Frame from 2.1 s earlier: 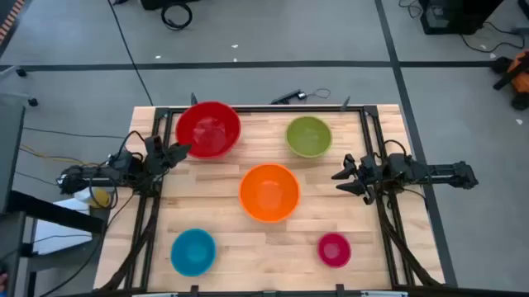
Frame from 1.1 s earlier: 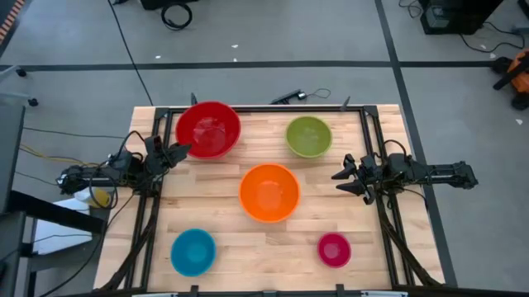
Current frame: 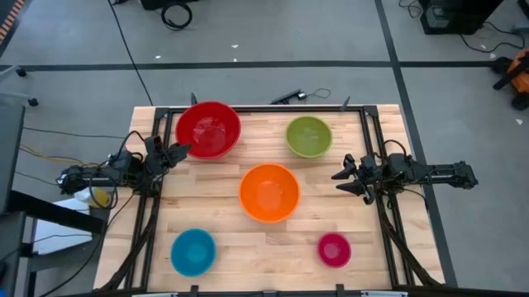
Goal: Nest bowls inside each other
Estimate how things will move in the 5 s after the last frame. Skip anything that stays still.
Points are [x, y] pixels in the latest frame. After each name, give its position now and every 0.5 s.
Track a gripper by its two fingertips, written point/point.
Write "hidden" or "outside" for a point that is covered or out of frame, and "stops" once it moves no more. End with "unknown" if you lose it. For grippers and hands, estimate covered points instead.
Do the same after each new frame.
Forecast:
orange bowl: [269, 192] [269, 192] [269, 192] [269, 192] [269, 192] [269, 192] [269, 192] [262, 184] [242, 162] [222, 141] [211, 120]
robot's left gripper: [191, 145]/[190, 146] [191, 145]/[190, 146] [187, 137]/[186, 138] [187, 136]/[185, 137] [186, 136]/[184, 136] [191, 141]/[191, 142] [206, 156]/[205, 158] [212, 156]/[213, 162] [209, 151]/[212, 157] [191, 130]/[196, 135] [172, 130]/[178, 133]
robot's right gripper: [337, 187]/[332, 179] [337, 187]/[332, 179] [346, 168]/[341, 160] [345, 143]/[341, 141] [314, 150]/[317, 148] [295, 176]/[302, 173] [288, 183]/[299, 177] [287, 189]/[298, 185] [278, 186]/[278, 186] [239, 124]/[240, 124] [233, 111]/[234, 111]

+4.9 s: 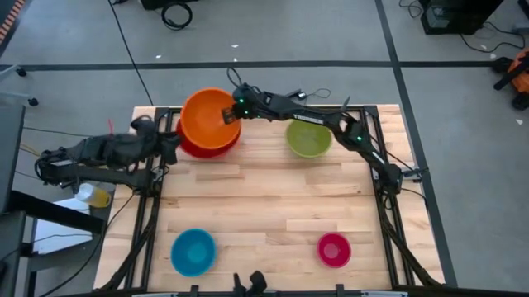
orange bowl: [211, 119] [213, 125] [214, 136] stops
green bowl: [308, 136] [308, 136] [308, 136] [308, 136] [308, 136] [308, 136] [292, 139] [257, 119] [221, 128] [215, 142] [214, 141]
robot's left gripper: [178, 131]/[184, 135] [170, 130]/[177, 133] [171, 131]/[178, 133] [174, 136]/[181, 139] [187, 144]/[194, 148] [200, 147]/[208, 151] [203, 149]/[211, 152] [202, 138]/[210, 141] [196, 123]/[204, 127] [191, 138]/[199, 142] [195, 162]/[201, 168]
robot's right gripper: [232, 111]/[233, 110] [231, 113]/[231, 112] [227, 120]/[234, 118] [266, 122]/[274, 115] [302, 134]/[311, 129] [324, 138]/[334, 136] [308, 135]/[309, 135] [280, 107]/[281, 106] [237, 115]/[239, 114] [229, 129]/[234, 126] [247, 124]/[253, 119]

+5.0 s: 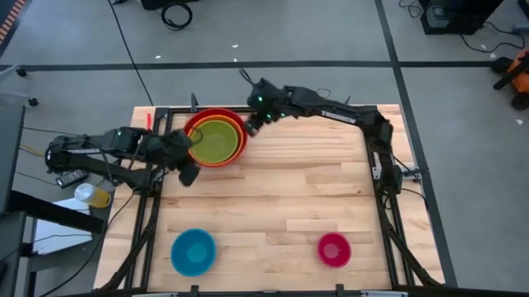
blue bowl: [193, 252] [194, 253] [195, 254] [195, 256] [196, 259] [199, 252] [212, 210] [214, 146] stops
robot's left gripper: [195, 162]/[201, 168] [187, 211]/[189, 219] [189, 221]/[189, 231] [190, 228]/[190, 237] [190, 230]/[191, 238] [195, 234]/[196, 240] [211, 191]/[212, 191] [203, 136]/[204, 137] [205, 129]/[208, 132] [197, 116]/[205, 123] [200, 131]/[205, 137]
robot's right gripper: [247, 124]/[253, 119] [276, 170]/[281, 163] [285, 202]/[291, 196] [286, 207]/[293, 202] [285, 200]/[291, 195] [285, 201]/[291, 195] [306, 197]/[312, 192] [319, 189]/[325, 184] [333, 208]/[339, 203] [337, 238]/[343, 228] [334, 240]/[339, 232]

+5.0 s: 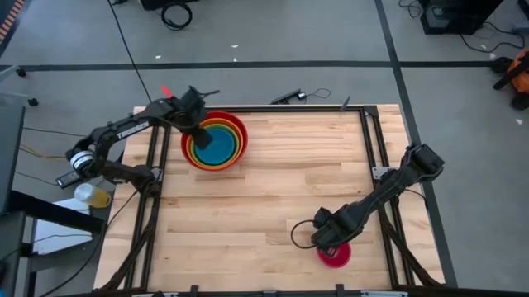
small pink bowl: [334, 249] [312, 238] [291, 218] [279, 205] [279, 205] [277, 203] [275, 201] [269, 194] [245, 171] [221, 147] [217, 144]
robot's left gripper: [200, 131]/[205, 137] [202, 132]/[208, 137] [192, 117]/[198, 122] [185, 130]/[192, 134] [198, 130]/[203, 135] [198, 132]/[204, 137] [197, 129]/[203, 135] [197, 128]/[203, 134] [195, 123]/[202, 127] stops
robot's right gripper: [334, 240]/[339, 232] [321, 227]/[321, 226] [256, 150]/[256, 150] [285, 179]/[288, 174] [286, 202]/[291, 196] [283, 189]/[283, 189] [280, 190]/[285, 186] [280, 195]/[284, 192] [249, 165]/[249, 165] [224, 132]/[225, 131] [223, 137]/[227, 134]

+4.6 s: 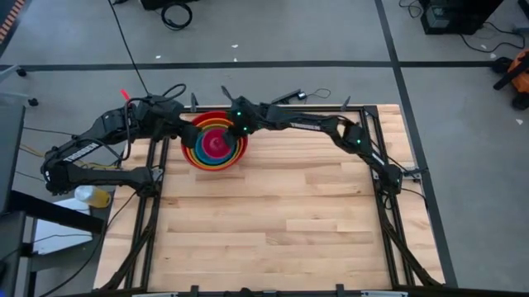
robot's left gripper: [194, 124]/[201, 128] [193, 126]/[200, 130] [197, 134]/[203, 139] [222, 155]/[222, 159] [236, 164]/[236, 165] [216, 162]/[216, 162] [207, 160]/[207, 160] [206, 162]/[206, 162] [208, 171]/[208, 171] stops
robot's right gripper: [225, 136]/[226, 135] [224, 136]/[230, 132] [241, 141]/[245, 136] [265, 137]/[265, 136] [296, 165]/[296, 165] [327, 162]/[327, 162] [332, 167]/[332, 167] [334, 169]/[334, 169] stops

